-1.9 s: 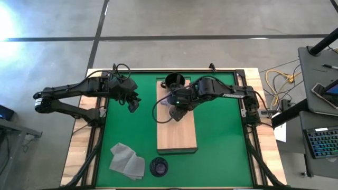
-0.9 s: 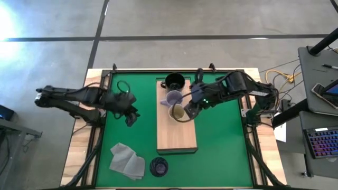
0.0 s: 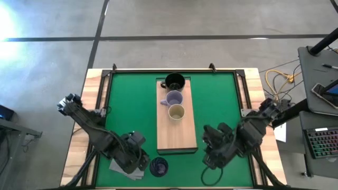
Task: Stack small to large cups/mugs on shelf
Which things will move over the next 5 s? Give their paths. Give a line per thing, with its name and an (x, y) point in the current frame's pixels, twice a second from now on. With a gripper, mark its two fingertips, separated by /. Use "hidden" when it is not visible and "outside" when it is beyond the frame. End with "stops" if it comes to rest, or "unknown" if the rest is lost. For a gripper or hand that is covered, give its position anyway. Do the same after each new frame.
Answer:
purple translucent cup: (159, 167) (159, 167) (159, 167) (158, 169) (160, 160) (163, 147) (167, 135) (170, 134) (172, 134) (174, 133) (178, 130)
robot's left gripper: (145, 152)/(149, 156) (148, 165)/(152, 169) (150, 162)/(154, 165) (154, 164)/(154, 164) (158, 158)/(158, 159) (159, 129)/(159, 129) (163, 125)/(163, 125) (165, 126)/(165, 126) (169, 126)/(169, 126) (169, 125)/(171, 128) (169, 123)/(173, 126)
robot's right gripper: (205, 150)/(207, 145) (209, 155)/(212, 150) (209, 154)/(211, 149) (209, 154)/(211, 150) (209, 154)/(211, 149) (207, 152)/(209, 148) (194, 143)/(194, 143) (187, 142)/(187, 142) (184, 141)/(184, 141) stops

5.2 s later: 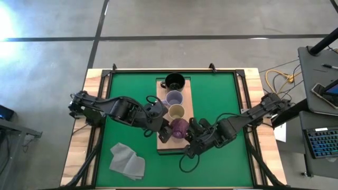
robot's left gripper: (170, 122)/(173, 126) (164, 118)/(167, 122) (162, 116)/(165, 120) (157, 118)/(159, 122) (164, 152)/(161, 160) (156, 135)/(152, 142) (140, 110)/(138, 115) (141, 111)/(139, 115) (133, 112)/(132, 115) (134, 114)/(132, 117) (135, 116)/(134, 119)
robot's right gripper: (185, 139)/(185, 139) (188, 132)/(188, 132) (187, 132)/(187, 132) (195, 124)/(195, 124) (210, 139)/(210, 139) (209, 153)/(209, 153) (218, 115)/(218, 115) (216, 118)/(216, 118) (220, 116)/(220, 116) (223, 115)/(223, 115) (220, 115)/(220, 115)

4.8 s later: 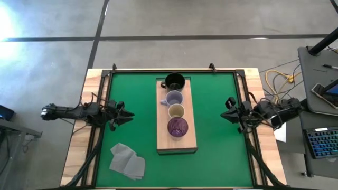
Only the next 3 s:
robot's right gripper: (221, 115)/(221, 115) (218, 116)/(218, 116) (215, 119)/(215, 119) stops

